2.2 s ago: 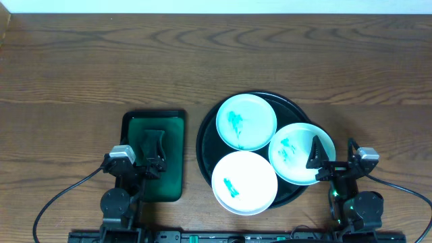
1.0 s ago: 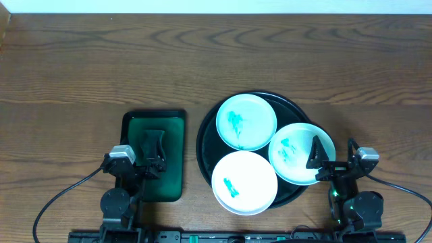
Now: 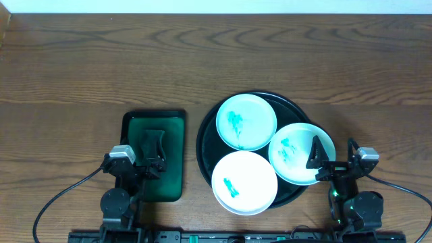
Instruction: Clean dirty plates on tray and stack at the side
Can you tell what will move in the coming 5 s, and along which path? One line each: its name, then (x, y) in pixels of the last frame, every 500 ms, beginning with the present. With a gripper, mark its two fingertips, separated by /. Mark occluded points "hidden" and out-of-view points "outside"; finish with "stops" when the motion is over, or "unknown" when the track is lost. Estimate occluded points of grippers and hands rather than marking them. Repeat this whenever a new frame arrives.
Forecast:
robot's left gripper: (128, 139)/(156, 137) (128, 139)/(156, 137) (133, 140)/(160, 138) (147, 149)/(172, 145) (150, 150)/(177, 143) (143, 142)/(170, 135) (142, 144)/(170, 137) (142, 143)/(170, 136) (142, 143)/(170, 136) (142, 138)/(170, 131) (142, 138)/(170, 131)
robot's right gripper: (315, 137)/(347, 139) (315, 137)/(347, 139) (315, 137)/(347, 139) (315, 137)/(347, 139) (315, 137)/(347, 139) (315, 137)/(347, 139) (297, 147)/(327, 143) (295, 142)/(328, 136) (295, 149)/(328, 151) (276, 124)/(308, 119) (249, 138)/(279, 127)

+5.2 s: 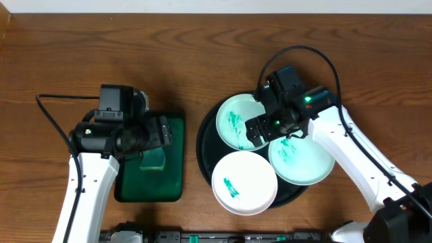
robot's left gripper: (142, 138)/(170, 131) (142, 138)/(170, 131) (142, 139)/(170, 132) (142, 139)/(170, 132) (142, 139)/(170, 132) (129, 141)/(153, 133) (142, 154)/(161, 149) (146, 151)/(167, 147) (148, 145)/(166, 142) (151, 144)/(163, 142) (156, 144)/(158, 144)
robot's right gripper: (248, 137)/(277, 126) (247, 123)/(268, 115) (262, 116)/(282, 116) (262, 119)/(274, 120) (268, 119)/(268, 119) (268, 119)/(268, 119) (268, 120)/(268, 120) stops

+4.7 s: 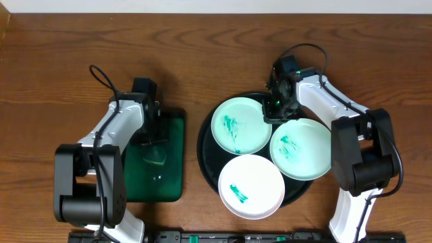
green and yellow sponge: (154, 146) (152, 147) (148, 143) (140, 120) (139, 117) (139, 117) (139, 119) (146, 138) (149, 152) (162, 153) (192, 128)
robot's left gripper: (155, 143)/(159, 143) (153, 140)/(155, 140) (149, 138)/(151, 138) (141, 114)/(144, 113) (137, 115)/(140, 115) (137, 114)/(140, 114) (136, 112)/(139, 112) (140, 134)/(142, 133) (144, 156)/(146, 156) (154, 139)/(156, 139) (204, 123)/(206, 123)

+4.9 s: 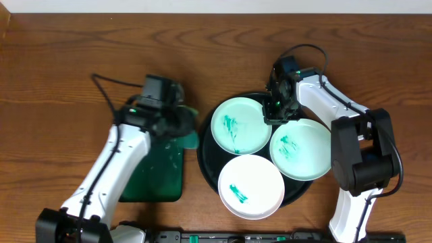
green and yellow sponge: (187, 128) (214, 126) (241, 123) (244, 124) (239, 125) (255, 130) (251, 125) (233, 121) (226, 126) (227, 125) (234, 119)
robot's left gripper: (190, 124)/(192, 124) (233, 120)/(234, 120) (250, 116)/(251, 115) (237, 127)/(239, 127) (222, 127)/(223, 127) (258, 130)/(260, 130) (251, 121)/(253, 121) (222, 122)/(224, 121) (214, 128)/(215, 128) (250, 134)/(252, 134) (237, 118)/(239, 118)

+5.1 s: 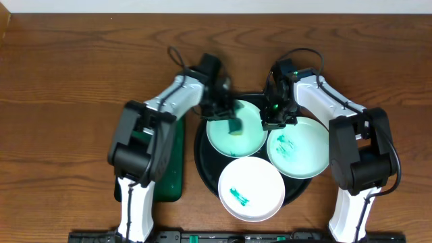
green and yellow sponge: (235, 118) (217, 126) (214, 128) (195, 123) (177, 117) (134, 107) (128, 133) (119, 128) (88, 111) (71, 100) (72, 102)
mint plate with long smear: (237, 129) (237, 129) (235, 130) (235, 130) (234, 130) (237, 129) (229, 113) (185, 124) (154, 132) (152, 123) (153, 120)
robot's left gripper: (229, 116)/(231, 116) (213, 124)/(215, 124) (208, 127)/(210, 127) (201, 115)/(203, 115) (171, 110)/(173, 110) (127, 103)/(129, 102) (125, 130)/(127, 129) (115, 127)/(117, 126) (85, 108)/(87, 106) (65, 98)/(67, 96) (66, 100)/(68, 98)
robot's right gripper: (265, 129)/(265, 129) (265, 129)/(265, 129) (264, 129)/(264, 129) (263, 130)/(263, 130) (263, 130)/(263, 130) (265, 124)/(265, 124) (259, 107)/(259, 107) (216, 114)/(216, 114) (176, 116)/(176, 116) (175, 108)/(175, 108) (170, 100)/(170, 100)

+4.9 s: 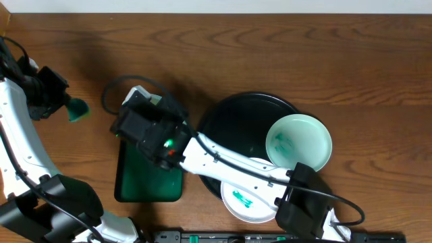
green and yellow sponge: (72, 102) (72, 103) (74, 103) (110, 92) (118, 90) (120, 89) (121, 89) (121, 90) stops
mint plate with long smear: (153, 119) (156, 122) (186, 100) (240, 109) (248, 115) (244, 120) (240, 124) stops
robot's left gripper: (66, 99)/(68, 98) (67, 100)/(68, 98) (69, 100)/(71, 98) (108, 88)/(110, 87) (115, 87)/(117, 86) (115, 87)/(117, 86) (117, 87)/(119, 86) (117, 88)/(119, 87) stops
robot's right gripper: (170, 102)/(170, 102) (173, 108)/(173, 108) (218, 89)/(218, 89) (278, 100)/(278, 100) (270, 127)/(272, 127) (252, 124)/(271, 125) (258, 112)/(275, 102) (251, 114)/(264, 104) (251, 123)/(264, 114) (257, 120)/(257, 120) (265, 116)/(265, 116)

